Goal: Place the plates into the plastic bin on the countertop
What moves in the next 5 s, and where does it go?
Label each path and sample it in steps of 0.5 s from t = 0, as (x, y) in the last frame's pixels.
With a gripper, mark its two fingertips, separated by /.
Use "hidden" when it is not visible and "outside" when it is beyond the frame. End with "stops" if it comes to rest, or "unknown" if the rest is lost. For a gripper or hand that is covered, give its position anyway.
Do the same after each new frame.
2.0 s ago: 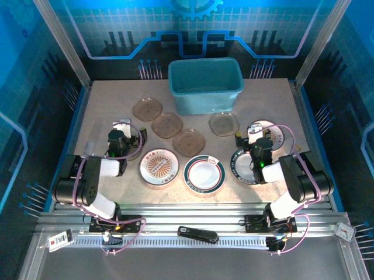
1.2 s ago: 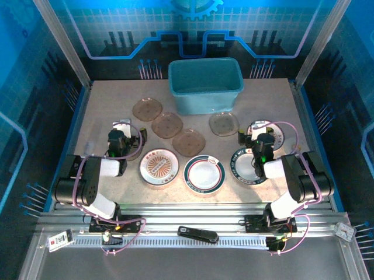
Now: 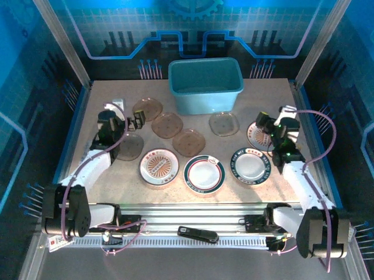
white plate with orange sunburst: (265, 135) (265, 135) (265, 135) (265, 135) (266, 136) (267, 134) (265, 132) (266, 132) (266, 131) (264, 124) (258, 109)
robot's left gripper: (120, 112)/(140, 112) (132, 106)/(151, 103) (135, 108)/(154, 104) (139, 106)/(158, 102) (146, 106)/(165, 103) (146, 105)/(166, 102) (147, 105)/(166, 102) (148, 105)/(167, 102) (149, 103)/(168, 100) (152, 102)/(171, 98) (158, 92)/(176, 88)
robot's right gripper: (263, 114)/(281, 119) (271, 137)/(281, 148) (272, 146)/(278, 156) (272, 145)/(277, 154) (273, 147)/(277, 154) (275, 147)/(277, 150) (276, 144)/(276, 145) (276, 144)/(277, 144) (278, 140)/(278, 141) (277, 139)/(277, 139) (280, 131)/(280, 131)

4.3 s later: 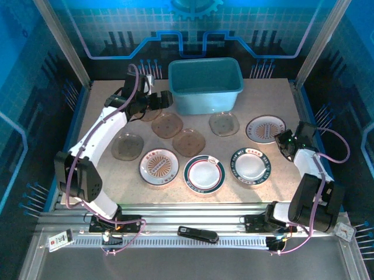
white plate with orange sunburst: (266, 129) (260, 115) (255, 100) (249, 85) (236, 73) (229, 67) (225, 69) (222, 73) (221, 79) (217, 84) (211, 88)
teal plastic bin: (206, 86) (206, 86) (206, 86) (206, 86) (208, 86) (213, 88) (218, 92) (221, 97) (223, 99) stops
grey translucent plate: (224, 124) (224, 124) (224, 124) (224, 124) (224, 124) (225, 126) (226, 132) (227, 136) (228, 140) stops
robot's left gripper: (150, 103)/(170, 99) (154, 96)/(174, 92) (160, 86)/(179, 82) (163, 87)/(180, 84) (170, 90)/(181, 89) (178, 95)/(185, 94) (183, 99)/(189, 98) (186, 105)/(191, 104) (187, 109)/(193, 108) (186, 110)/(196, 108) (183, 106)/(195, 104)
robot's right gripper: (278, 138)/(278, 139) (279, 134)/(279, 134) (281, 121)/(282, 121) (268, 95)/(268, 95) (251, 78)/(252, 78) (247, 75)/(248, 76) (242, 74)/(243, 74) (240, 78)/(240, 78) (240, 82)/(240, 82) (234, 85)/(234, 86) (228, 88)/(228, 88)

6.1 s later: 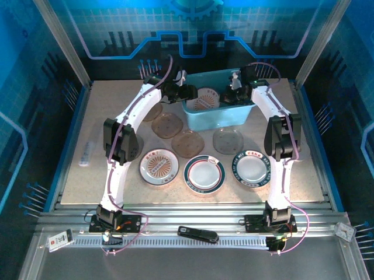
white plate with orange sunburst: (203, 103) (204, 106) (204, 108) (204, 110) stops
robot's left gripper: (183, 99)/(195, 97) (184, 98)/(196, 96) (183, 98)/(195, 96) (183, 99)/(195, 97) (179, 97)/(193, 95) (172, 105)/(187, 103) (167, 111)/(181, 109) stops
robot's right gripper: (219, 101)/(219, 101) (218, 106)/(218, 106) (218, 107)/(221, 108) (216, 102)/(228, 104) (216, 84)/(232, 85) (248, 114)/(262, 116) (262, 158)/(274, 164) (263, 163)/(274, 168) (263, 165)/(275, 170) (263, 166)/(273, 171) (264, 159)/(273, 164)

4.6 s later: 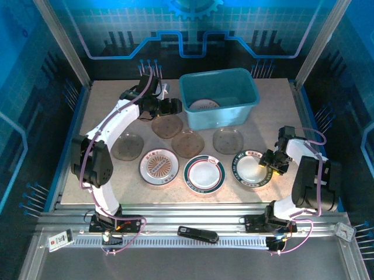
white plate with lettered green rim: (252, 169) (254, 167) (254, 167) (254, 166) (261, 153) (261, 153) (261, 153) (261, 153) (260, 151) (259, 148) (262, 146)
robot's right gripper: (263, 166)/(273, 171) (264, 158)/(274, 163) (259, 149)/(267, 152) (251, 162)/(259, 165) (258, 149)/(265, 152) (265, 144)/(272, 148) (273, 166)/(279, 172) (270, 161)/(276, 167) (272, 162)/(275, 166) (272, 159)/(273, 160) (277, 154)/(277, 155)

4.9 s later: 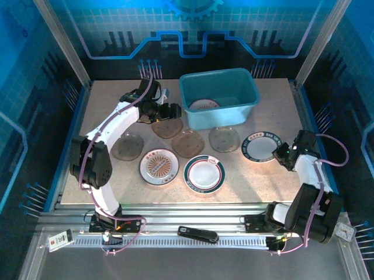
white plate with lettered green rim: (262, 147) (265, 144) (271, 127) (255, 107) (234, 86) (219, 81) (211, 88) (206, 97) (204, 104) (204, 108) (204, 110)
robot's left gripper: (165, 118)/(179, 115) (165, 117)/(179, 114) (164, 115)/(179, 112) (164, 112)/(178, 109) (165, 111)/(180, 108) (166, 108)/(181, 104) (167, 105)/(181, 102) (170, 104)/(184, 100) (175, 104)/(189, 100) (176, 104)/(190, 100) (172, 106)/(186, 102)
robot's right gripper: (276, 155)/(276, 156) (279, 151)/(279, 152) (286, 137)/(286, 137) (293, 118)/(293, 119) (256, 87)/(256, 87) (236, 80)/(236, 80) (227, 86)/(227, 87) (220, 97)/(220, 97) (218, 103)/(218, 103) (218, 106)/(219, 106) (214, 102)/(224, 106)

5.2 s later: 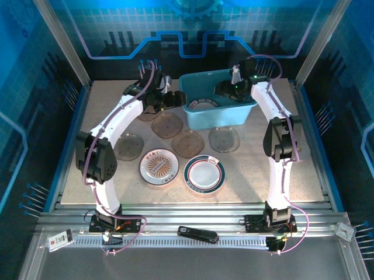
robot's left gripper: (169, 106)/(184, 102) (161, 112)/(176, 109) (157, 120)/(172, 117) (156, 122)/(171, 119) (155, 123)/(171, 119) (156, 123)/(171, 120) (156, 124)/(171, 120) (156, 124)/(171, 121) (156, 125)/(171, 121) (158, 124)/(173, 120) (164, 118)/(179, 115)
robot's right gripper: (216, 93)/(227, 97) (229, 89)/(242, 91) (222, 156)/(234, 155) (221, 167)/(230, 167) (220, 168)/(227, 168) (221, 168)/(227, 168) (215, 170)/(222, 169) (213, 171)/(220, 170) (213, 170)/(216, 170) (216, 168)/(218, 168) (229, 158)/(230, 158)

